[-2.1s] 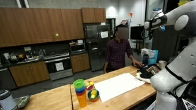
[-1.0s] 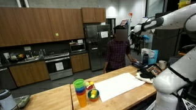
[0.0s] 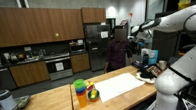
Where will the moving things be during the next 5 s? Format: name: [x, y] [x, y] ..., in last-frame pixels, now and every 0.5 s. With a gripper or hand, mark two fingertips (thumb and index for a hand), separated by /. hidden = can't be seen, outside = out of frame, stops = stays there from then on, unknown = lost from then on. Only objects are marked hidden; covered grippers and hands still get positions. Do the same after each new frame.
gripper: [126, 53]/[131, 56] [123, 56]/[130, 59] [123, 57]/[130, 60] [133, 59]/[142, 61] [132, 59]/[141, 61] [130, 61]/[139, 62] [126, 64]/[134, 64] [126, 63]/[134, 64] [126, 63]/[134, 64] [126, 63]/[134, 64] [125, 64]/[133, 63]

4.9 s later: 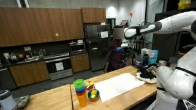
gripper: [125, 64]/[133, 64] [120, 65]/[127, 61] [114, 65]/[118, 60] [109, 67]/[114, 62] [107, 69]/[112, 64] [98, 71]/[104, 68] [98, 72]/[105, 69] stops

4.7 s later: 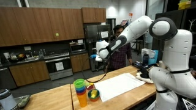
gripper: [98, 72]/[105, 69] [98, 72]/[105, 69] [98, 72]/[105, 69] [98, 72]/[105, 69] [98, 72]/[105, 69] [100, 76]/[106, 73] [99, 79]/[105, 76] [101, 76]/[108, 74] [105, 76]/[113, 75] stops

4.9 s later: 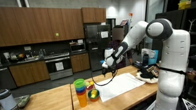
gripper: [105, 77]/[112, 76] [105, 77]/[112, 76] [105, 77]/[112, 76] [105, 77]/[112, 76] [112, 72]/[119, 71] [116, 70]/[123, 70] [118, 71]/[124, 72] [126, 73]/[133, 73] [127, 70]/[133, 71] [124, 71]/[130, 72] [123, 71]/[130, 71]

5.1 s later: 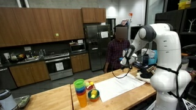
white towel: [118, 86] [118, 86] [118, 85] [118, 85] [117, 84] [116, 84] [115, 84] stops
hand on the right: outside outside outside outside outside outside [130, 63]/[132, 64] [130, 57]/[132, 57] [130, 52]/[132, 52] [128, 59]/[130, 60] [127, 65]/[128, 66]
gripper: [123, 71]/[130, 71] [126, 74]/[132, 72] [130, 77]/[136, 75] [130, 76]/[133, 75] [130, 75]/[130, 75] [127, 71]/[127, 71] [115, 67]/[115, 67] [103, 72]/[103, 72] [112, 73]/[112, 73] [119, 74]/[119, 74] [113, 74]/[113, 74]

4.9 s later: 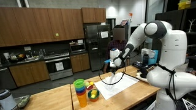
gripper: [115, 74]/[115, 74] [108, 74]/[108, 74] [106, 75]/[107, 75] [106, 75]/[107, 74] [106, 75]/[107, 74] [106, 75]/[107, 74] [104, 77]/[106, 74] [106, 77]/[109, 73] [105, 78]/[107, 73] [108, 84]/[108, 79] [109, 79]/[109, 74]

